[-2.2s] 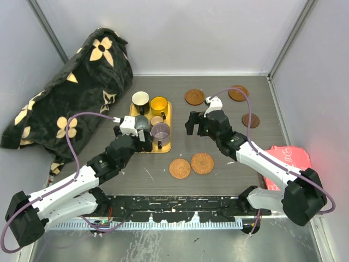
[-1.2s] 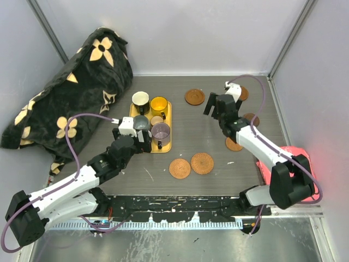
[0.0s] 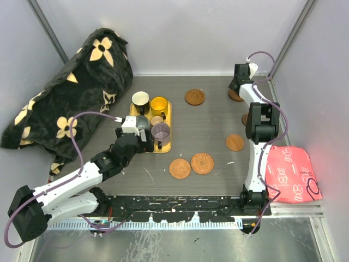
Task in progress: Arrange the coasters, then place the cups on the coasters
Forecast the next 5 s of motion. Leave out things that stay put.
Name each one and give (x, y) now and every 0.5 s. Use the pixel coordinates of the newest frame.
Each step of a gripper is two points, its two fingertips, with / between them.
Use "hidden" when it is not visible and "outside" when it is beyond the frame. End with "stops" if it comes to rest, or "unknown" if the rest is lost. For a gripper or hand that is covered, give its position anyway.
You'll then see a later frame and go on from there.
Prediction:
brown grooved wooden coaster: (238, 93) (238, 94) (237, 98) (234, 104) (230, 108) (228, 109) (225, 109) (222, 109) stops
robot's right gripper: (234, 87)/(239, 90) (235, 92)/(239, 94) (235, 96)/(238, 97) (233, 106)/(236, 107) (226, 109)/(229, 111) (226, 109)/(229, 110) (223, 109)/(225, 110) (219, 109)/(222, 110) (221, 110)/(223, 111) (239, 116)/(241, 117) (247, 121)/(249, 123)

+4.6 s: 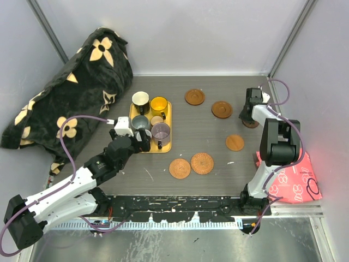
small dark walnut coaster: (251, 121) (251, 120) (250, 119) (249, 114) (247, 110) (247, 109) hidden (247, 109) stops
robot's right gripper: (243, 120)/(245, 121) (248, 121)/(250, 122) (248, 113)/(250, 115) (247, 107)/(249, 108) (244, 103)/(246, 104) (243, 103)/(245, 104) (215, 90)/(218, 91) (199, 95)/(202, 96) (191, 95)/(194, 96) (192, 95)/(194, 95) (194, 100)/(197, 100)

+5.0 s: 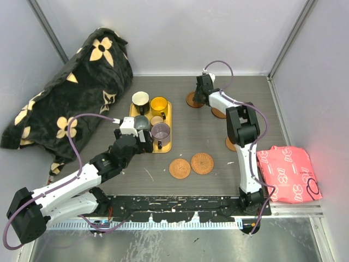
brown grooved wooden coaster: (196, 100) (196, 108) stops
small light orange wooden coaster: (235, 142) (235, 142) (235, 142) (235, 142) (235, 142) (235, 142) (235, 142) (236, 140) (242, 134) (248, 130) (250, 130)
robot's right gripper: (195, 100)/(197, 101) (195, 109)/(197, 109) (192, 110)/(195, 110) (193, 110)/(195, 111) (202, 109)/(205, 109) (224, 128)/(227, 129) (234, 143)/(236, 144) (240, 136)/(242, 137) (247, 131)/(249, 132) (254, 131)/(255, 132) (255, 131)/(256, 133)

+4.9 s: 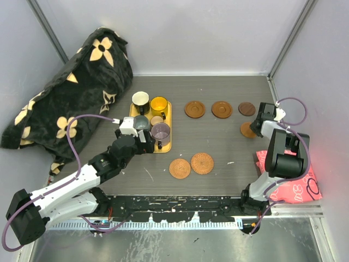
woven rattan coaster: (202, 163) (202, 163) (202, 163) (202, 163) (202, 163) (202, 163) (202, 163) (202, 163) (202, 163) (201, 161) (208, 154)
robot's right gripper: (255, 131)/(256, 133) (254, 136)/(255, 138) (251, 134)/(253, 136) (250, 134)/(252, 135) (245, 130)/(246, 131) (244, 130)/(245, 131) (244, 127)/(246, 128) (225, 132)/(227, 133) (203, 156)/(205, 156) (198, 163)/(201, 163) (206, 152)/(208, 152)

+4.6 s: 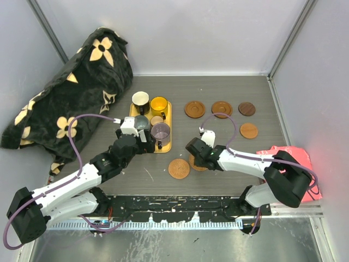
woven rattan coaster: (200, 160) (211, 152) (221, 143) (224, 138) (224, 135) stops
robot's right gripper: (198, 161)/(201, 161) (211, 149)/(213, 150) (222, 143)/(224, 143) (222, 136)/(224, 137) (222, 133)/(224, 134) (222, 133)/(224, 134) (224, 133)/(226, 133) (209, 131)/(212, 131) (185, 161)/(188, 161) (179, 171)/(181, 170) (177, 167)/(180, 167)

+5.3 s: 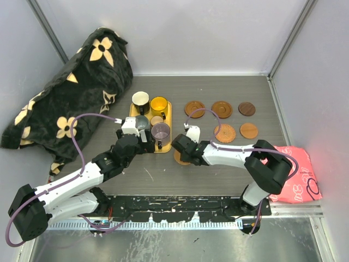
woven rattan coaster: (184, 156) (192, 141) (195, 134) (196, 133) (196, 132) (197, 133) (198, 134) (198, 133) (197, 133) stops
robot's right gripper: (185, 156)/(187, 156) (194, 141)/(196, 141) (197, 133)/(199, 133) (197, 132)/(199, 132) (198, 131)/(200, 132) (199, 132)/(202, 132) (200, 128)/(203, 128) (198, 134)/(201, 134) (196, 133)/(199, 133) (195, 127)/(198, 128) (197, 128)/(203, 128)

